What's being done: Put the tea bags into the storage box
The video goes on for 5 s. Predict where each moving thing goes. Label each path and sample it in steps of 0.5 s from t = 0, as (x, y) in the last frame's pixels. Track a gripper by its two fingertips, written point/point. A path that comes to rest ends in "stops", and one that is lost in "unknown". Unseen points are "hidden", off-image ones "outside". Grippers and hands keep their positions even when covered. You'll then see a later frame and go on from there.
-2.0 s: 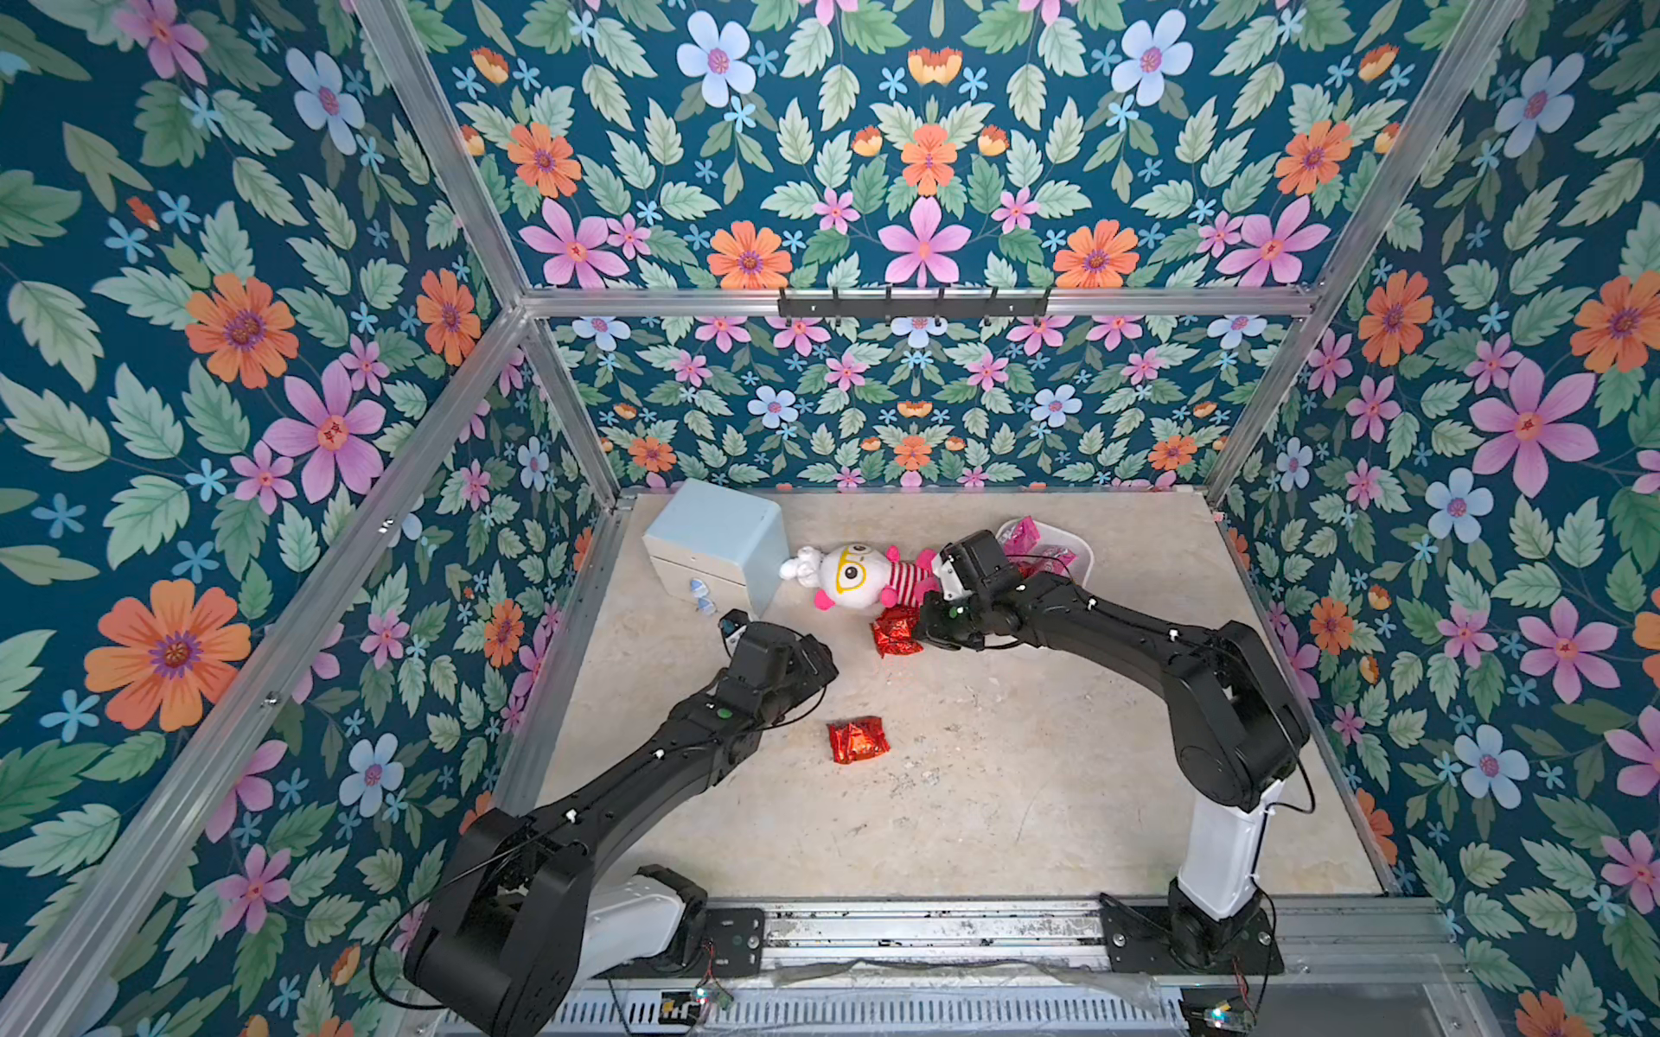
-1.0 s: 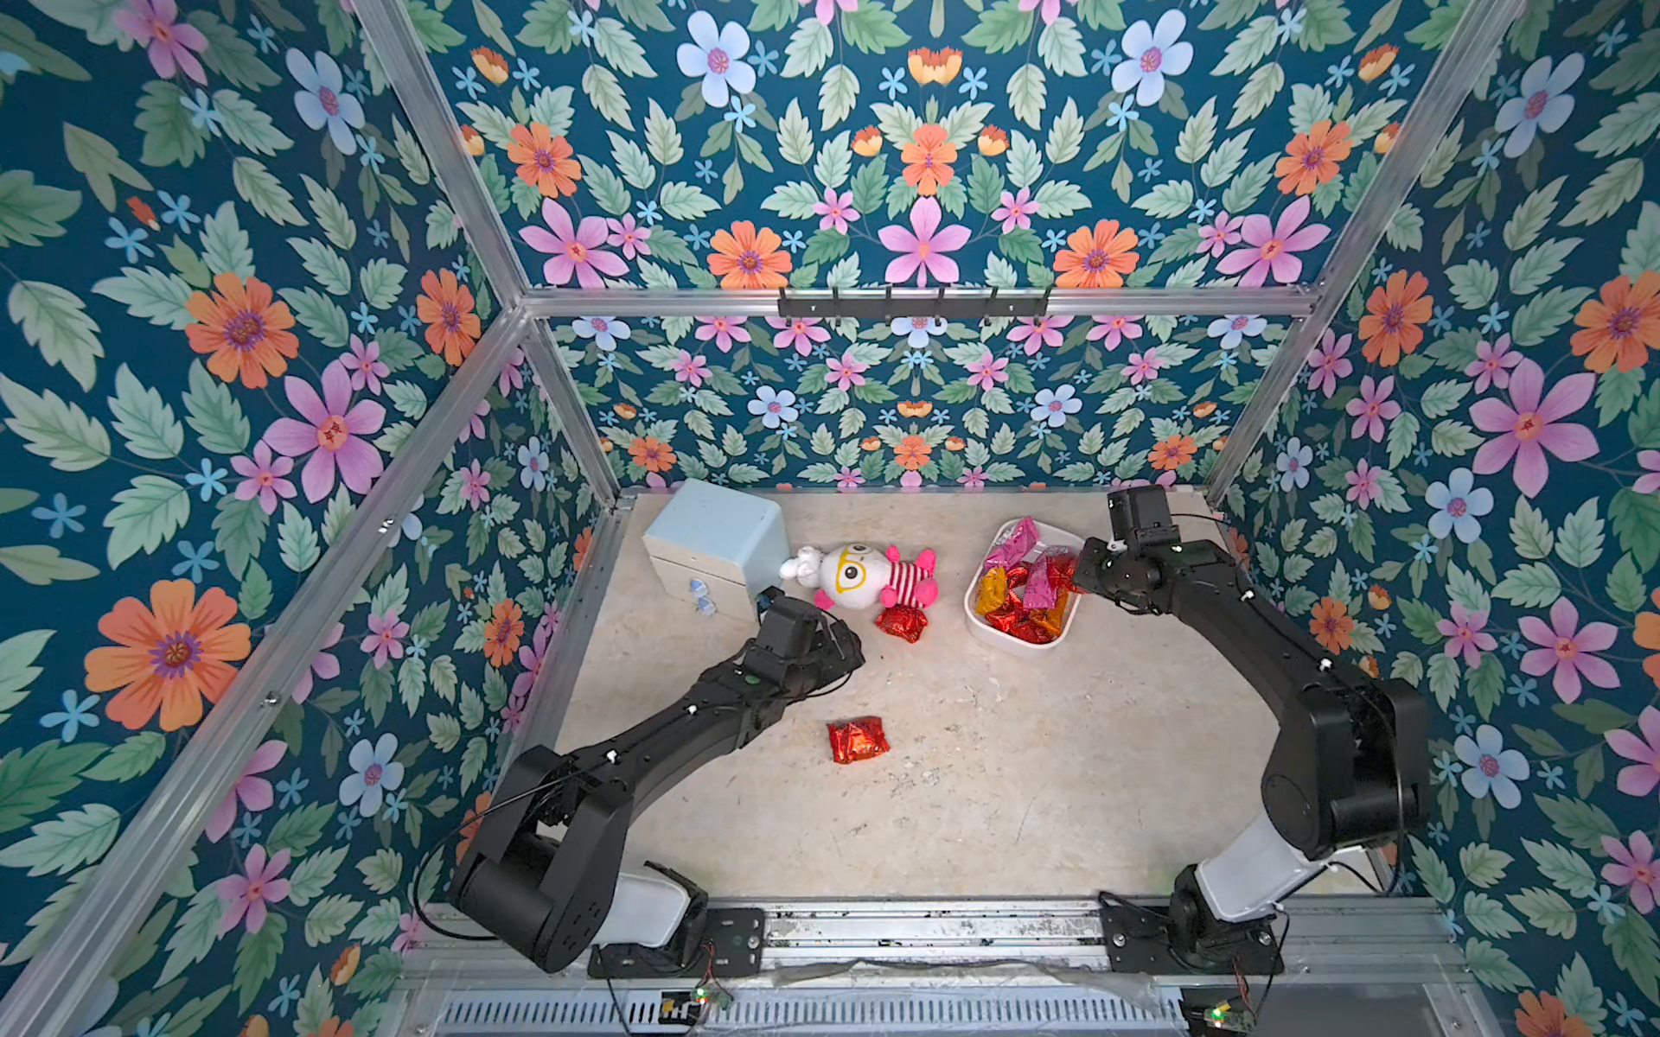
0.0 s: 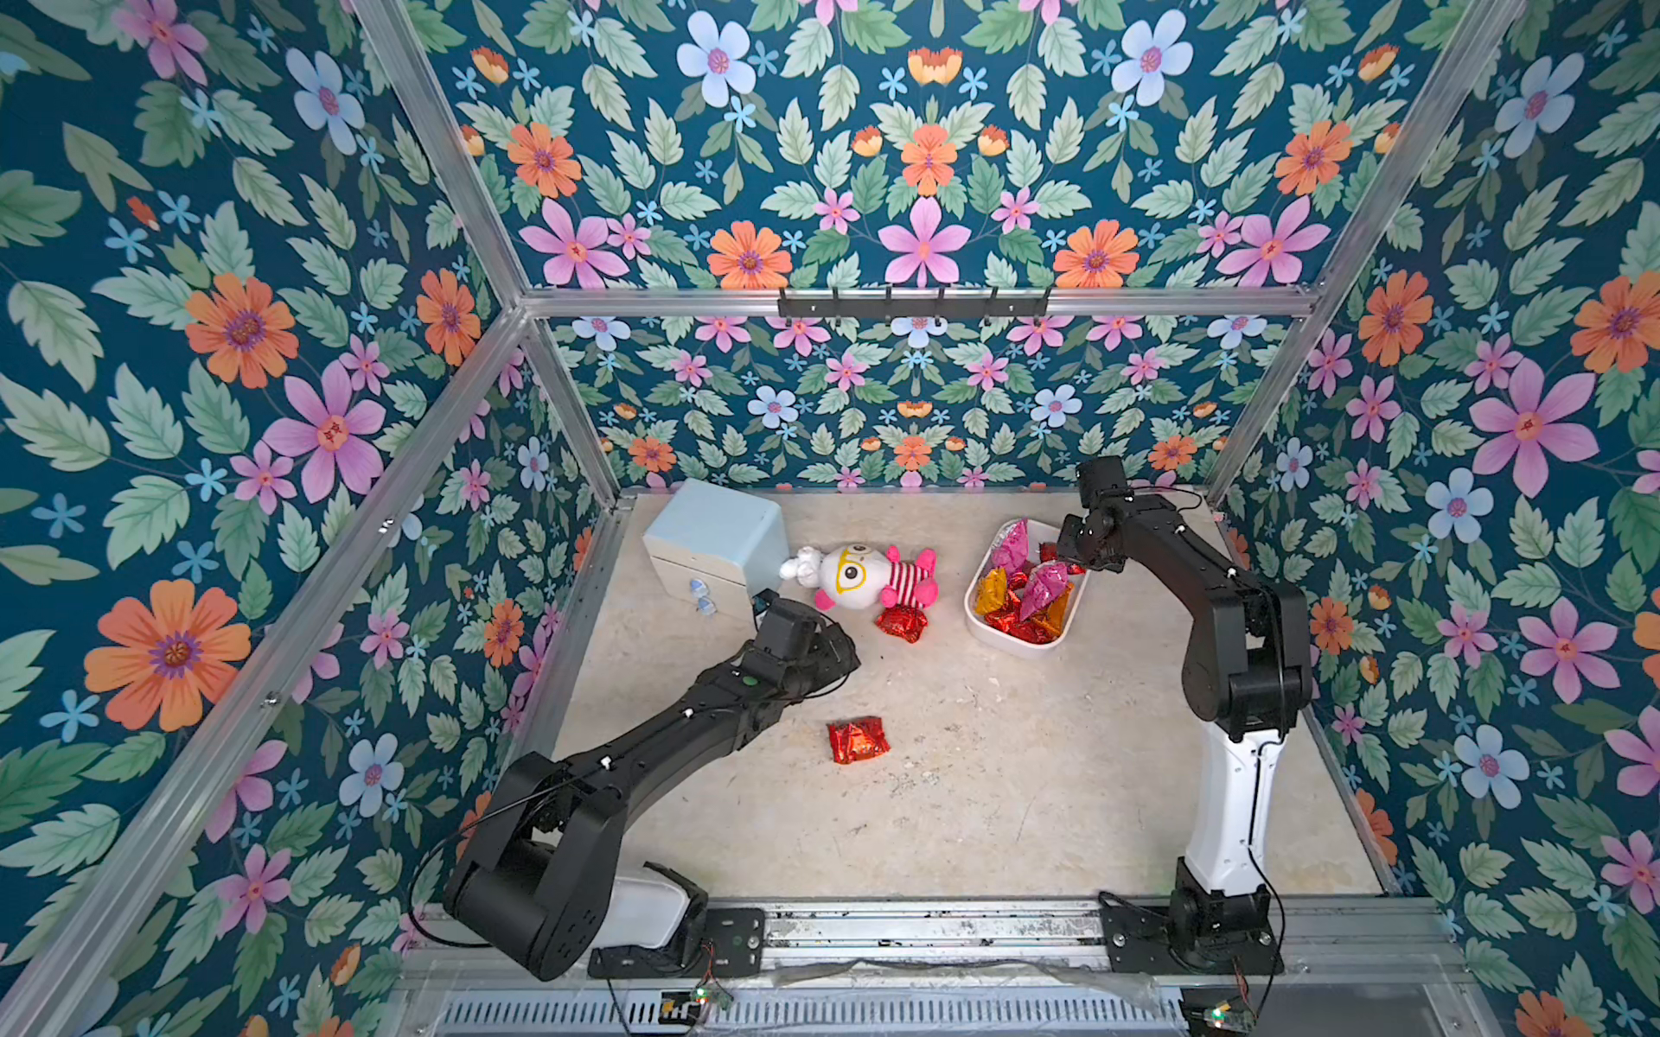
red foil tea bag: (900, 622) (900, 622) (900, 622) (897, 620) (897, 612) (942, 572) (1027, 522) (1045, 527) (1050, 544) hidden (1056, 547)
left gripper: (838, 646)/(856, 664) (833, 648)/(851, 666) (827, 651)/(846, 669) (820, 656)/(838, 674) (817, 658)/(835, 677) (824, 652)/(842, 670) (827, 648)/(845, 666) (825, 648)/(843, 666) (825, 648)/(843, 666) (817, 651)/(836, 668) (791, 660)/(813, 675)
right gripper: (1056, 552)/(1058, 539) (1022, 570)/(1027, 542) (921, 625)/(926, 601) (908, 635)/(910, 609) (913, 625)/(913, 614) (955, 590)/(956, 580) (1034, 539)/(1037, 529) (1043, 541)/(1044, 527) (1037, 556)/(1038, 532) (986, 594)/(989, 567) (878, 696)/(880, 673)

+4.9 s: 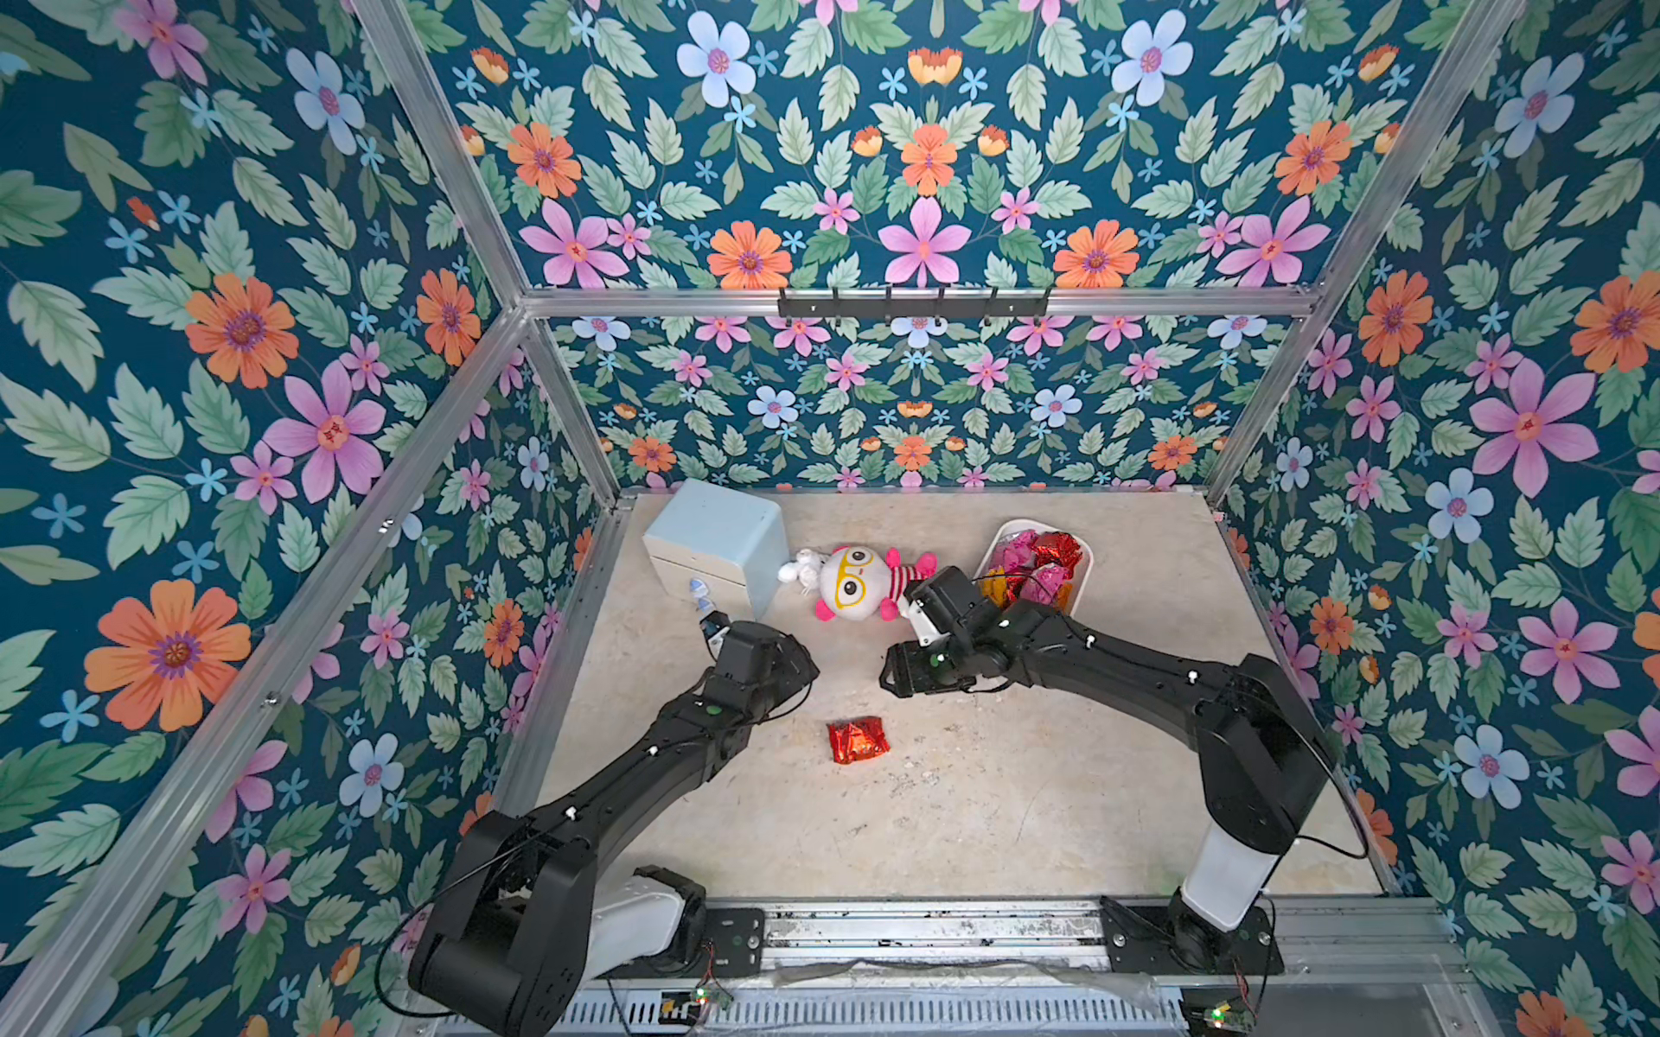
red foil tea bag: (856, 739) (856, 739) (866, 747) (887, 756) hidden hidden hidden hidden hidden hidden (1019, 591)
left gripper: (796, 658)/(817, 674) (760, 666)/(783, 679) (752, 669)/(776, 682) (754, 666)/(777, 679) (756, 664)/(780, 677) (755, 669)/(778, 682) (755, 669)/(778, 682) (768, 656)/(791, 671) (781, 653)/(801, 669) (781, 653)/(801, 669) (760, 622)/(788, 638)
right gripper: (884, 690)/(884, 666) (835, 739)/(853, 718) (840, 770)/(869, 741) (865, 772)/(893, 746) (891, 774)/(910, 758) (905, 770)/(918, 760) (900, 741)/(913, 731) (988, 601)/(999, 594) (1012, 609)/(1019, 601) (1004, 612)/(1022, 594) (1040, 578)/(1045, 542)

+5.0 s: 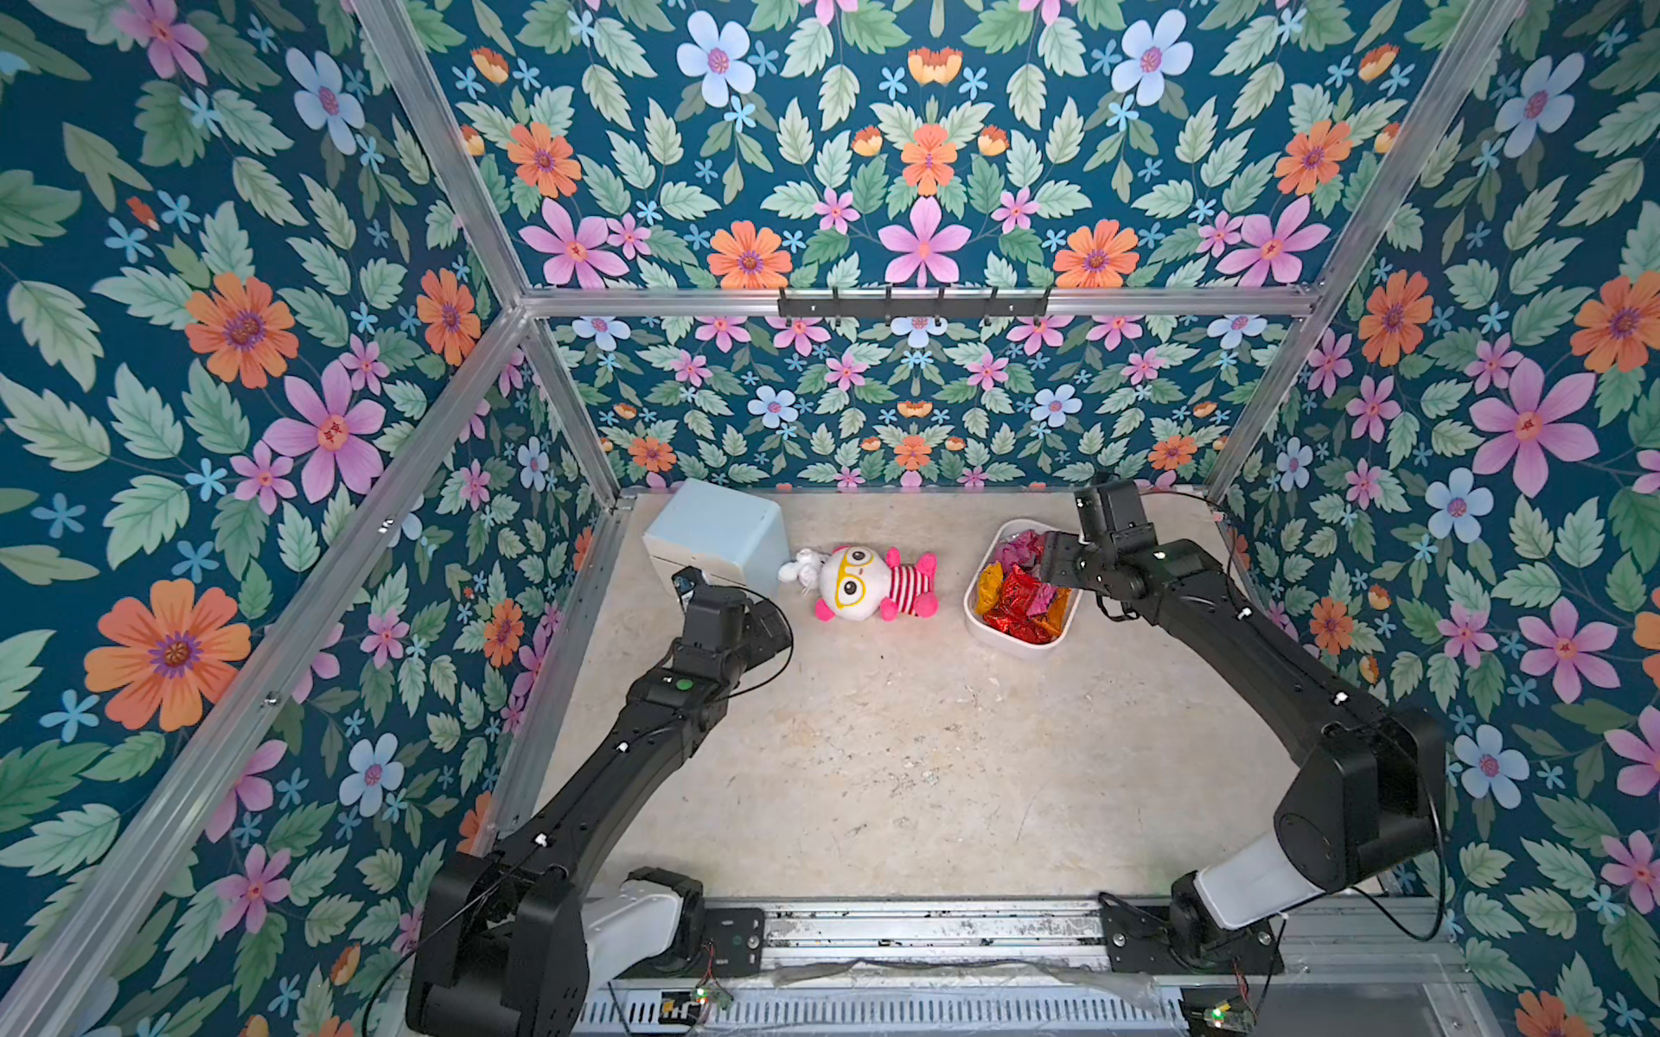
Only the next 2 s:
left gripper: (760, 622)/(788, 638) (700, 640)/(760, 648) (692, 630)/(756, 629) (660, 633)/(731, 626) (638, 638)/(713, 627)
right gripper: (1040, 578)/(1045, 542) (1123, 669)/(1149, 630) (1138, 636)/(1192, 643) (1146, 627)/(1213, 646) (1149, 625)/(1222, 646)

